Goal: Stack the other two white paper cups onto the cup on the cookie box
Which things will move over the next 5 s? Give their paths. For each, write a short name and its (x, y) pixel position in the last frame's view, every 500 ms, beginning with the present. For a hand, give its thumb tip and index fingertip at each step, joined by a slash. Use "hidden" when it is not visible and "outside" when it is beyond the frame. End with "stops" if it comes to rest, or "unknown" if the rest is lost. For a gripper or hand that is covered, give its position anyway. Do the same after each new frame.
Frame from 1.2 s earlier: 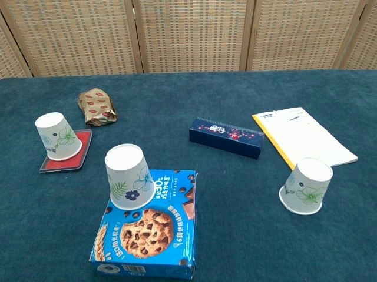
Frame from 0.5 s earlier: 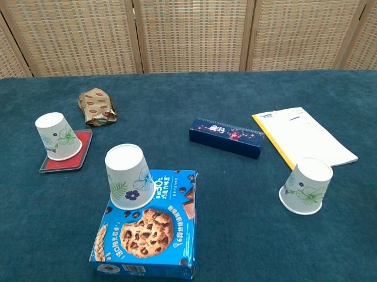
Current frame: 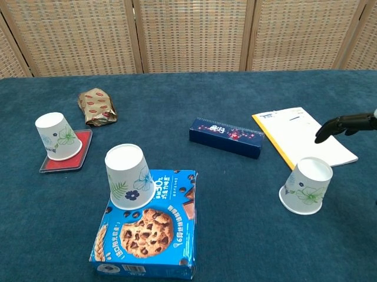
white paper cup with flower print: (306, 186) (304, 185) (297, 172) (269, 100) (199, 78) (142, 102) (135, 122) (130, 139) (128, 159) (128, 167) (128, 167)
right robot hand: (376, 203)/(316, 142) (336, 196)/(290, 151) (300, 171)/(281, 156) (273, 95)/(252, 80) (196, 71)/(173, 57) (131, 99)/(111, 85) (123, 122)/(104, 108) (123, 139)/(90, 108) (139, 144)/(80, 79) (179, 108)/(113, 34) (284, 93)/(223, 23)

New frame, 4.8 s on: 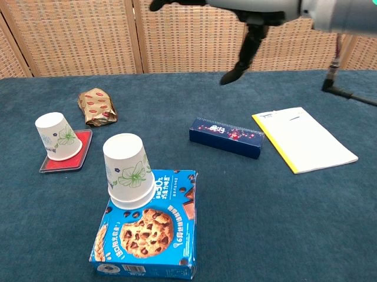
white paper cup with flower print: (58, 137) (58, 137) (58, 137) (58, 137) (53, 133) (66, 91) (104, 81) (115, 110) (120, 128) (125, 159) (126, 166)
left robot hand: outside (0, 103)/(8, 47) (37, 134)/(84, 79) (47, 142)/(87, 98) (48, 133)/(64, 115) (57, 90)/(76, 68) (89, 78)/(122, 53) (101, 111)/(138, 87) (108, 131)/(148, 107) (98, 129)/(177, 72) outside
right robot hand: (221, 83)/(151, 9) (376, 109)/(332, 43) outside outside outside outside outside outside outside outside outside

